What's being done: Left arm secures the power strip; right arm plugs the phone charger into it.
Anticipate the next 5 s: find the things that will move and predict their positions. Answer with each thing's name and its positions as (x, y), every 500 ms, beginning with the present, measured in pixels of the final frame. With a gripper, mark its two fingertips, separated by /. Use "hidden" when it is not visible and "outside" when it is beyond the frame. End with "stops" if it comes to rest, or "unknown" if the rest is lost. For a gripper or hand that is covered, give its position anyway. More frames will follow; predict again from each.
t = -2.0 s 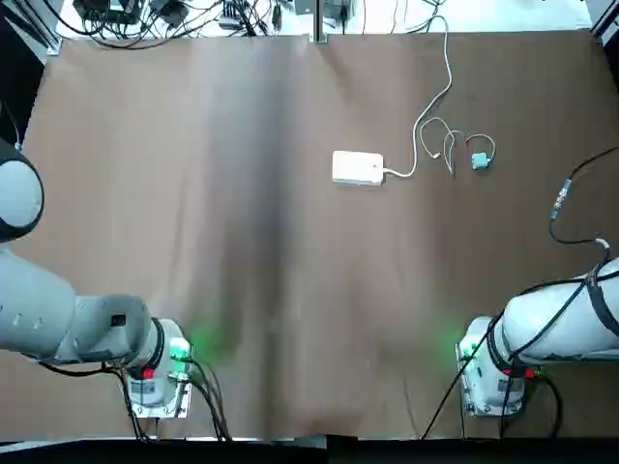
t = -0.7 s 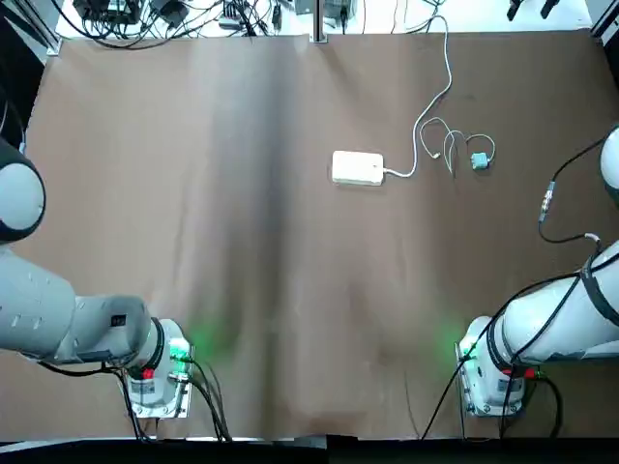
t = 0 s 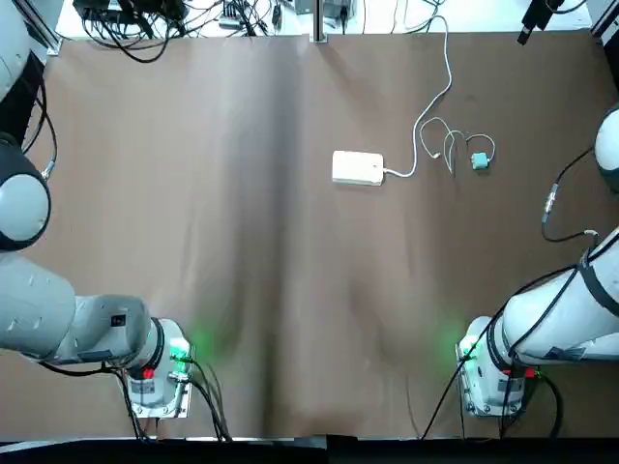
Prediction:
left gripper: (152, 38)/(184, 33) (185, 58)/(213, 51) (220, 80)/(243, 69) (248, 94)/(264, 84) (280, 112)/(291, 105) (312, 130)/(319, 125) (333, 146)/(338, 142) (339, 158)/(343, 154) stops
right gripper: (519, 42)/(523, 44) (526, 51)/(527, 58) (521, 58)/(527, 77) (513, 80)/(525, 101) (502, 103)/(513, 126) (492, 126)/(502, 150) (484, 142)/(493, 167) (479, 146)/(487, 172) (477, 148)/(484, 173) stops

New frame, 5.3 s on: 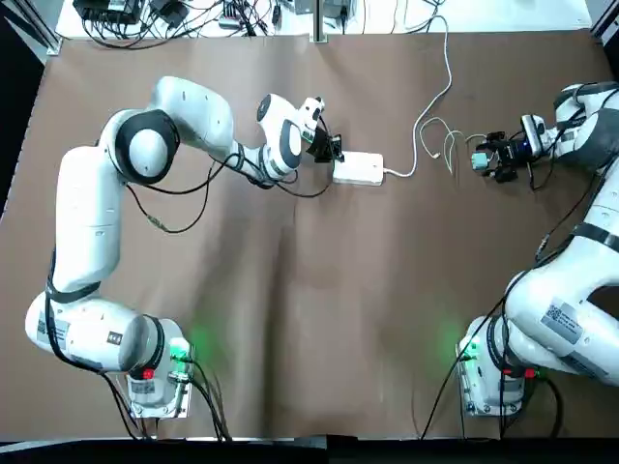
light blue phone charger: (480, 160) (480, 160) (479, 160) (479, 160) (486, 143) (494, 111) (497, 76) (488, 43) (470, 34) (450, 41) (431, 53)
right gripper: (476, 148)/(482, 174) (475, 149)/(479, 172) (474, 150)/(478, 170) (474, 152)/(477, 168) (481, 136)/(484, 153) (490, 104)/(490, 119) (495, 71)/(493, 82) (486, 41)/(487, 46) (465, 33)/(469, 36) (442, 40)/(454, 40) (422, 53)/(438, 52)

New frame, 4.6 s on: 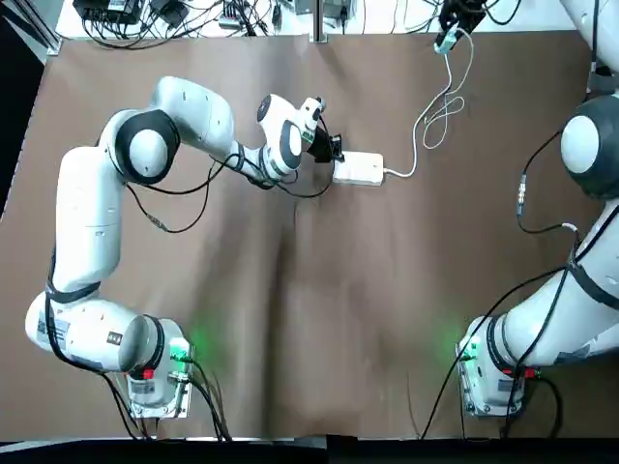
light blue phone charger: (446, 43) (427, 55) (411, 70) (396, 99) (381, 129) (373, 148) (369, 155) (367, 157) stops
right gripper: (437, 43)/(451, 42) (419, 55)/(435, 55) (401, 71)/(419, 71) (387, 100)/(404, 101) (372, 130)/(389, 131) (364, 149)/(380, 150) (360, 156)/(377, 157) (359, 158)/(375, 159) stops

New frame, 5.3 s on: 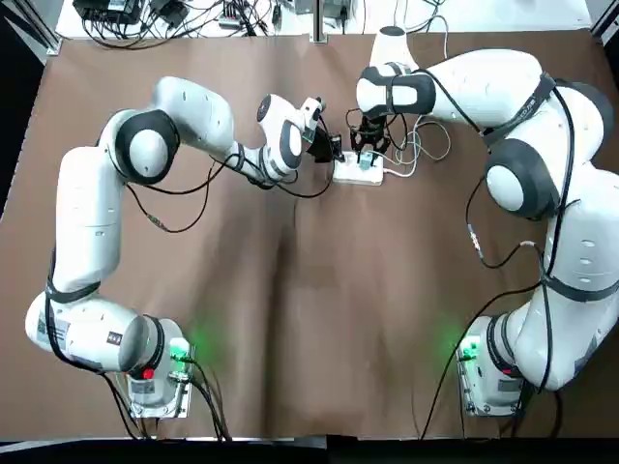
right gripper: (358, 161)/(373, 162) (357, 162)/(373, 163) (357, 162)/(372, 163) (357, 163)/(372, 164) (357, 164)/(372, 165) (357, 165)/(372, 166) (356, 166)/(372, 167) (355, 167)/(372, 168) (352, 169)/(377, 171) (369, 135)/(397, 140) (411, 88)/(441, 96)

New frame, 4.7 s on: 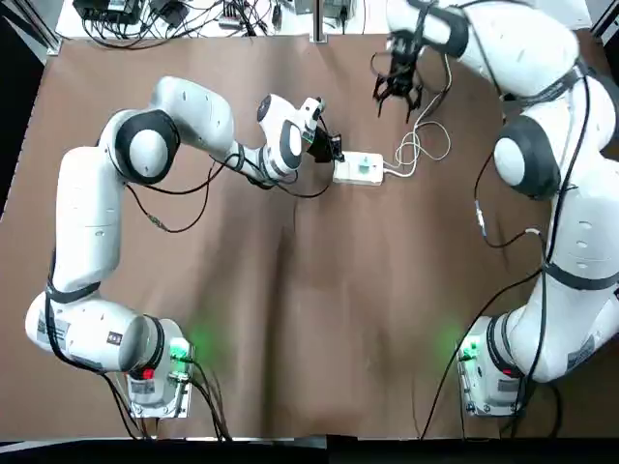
left gripper: (341, 162)/(344, 159) (339, 156)/(342, 152) (334, 147)/(339, 144) (307, 118)/(317, 113) (259, 77)/(278, 72) (230, 53)/(254, 49) outside outside outside outside outside
right gripper: (378, 116)/(407, 123) (440, 64)/(470, 72) (480, 21)/(513, 31) outside outside outside outside (510, 11)/(548, 15) stops

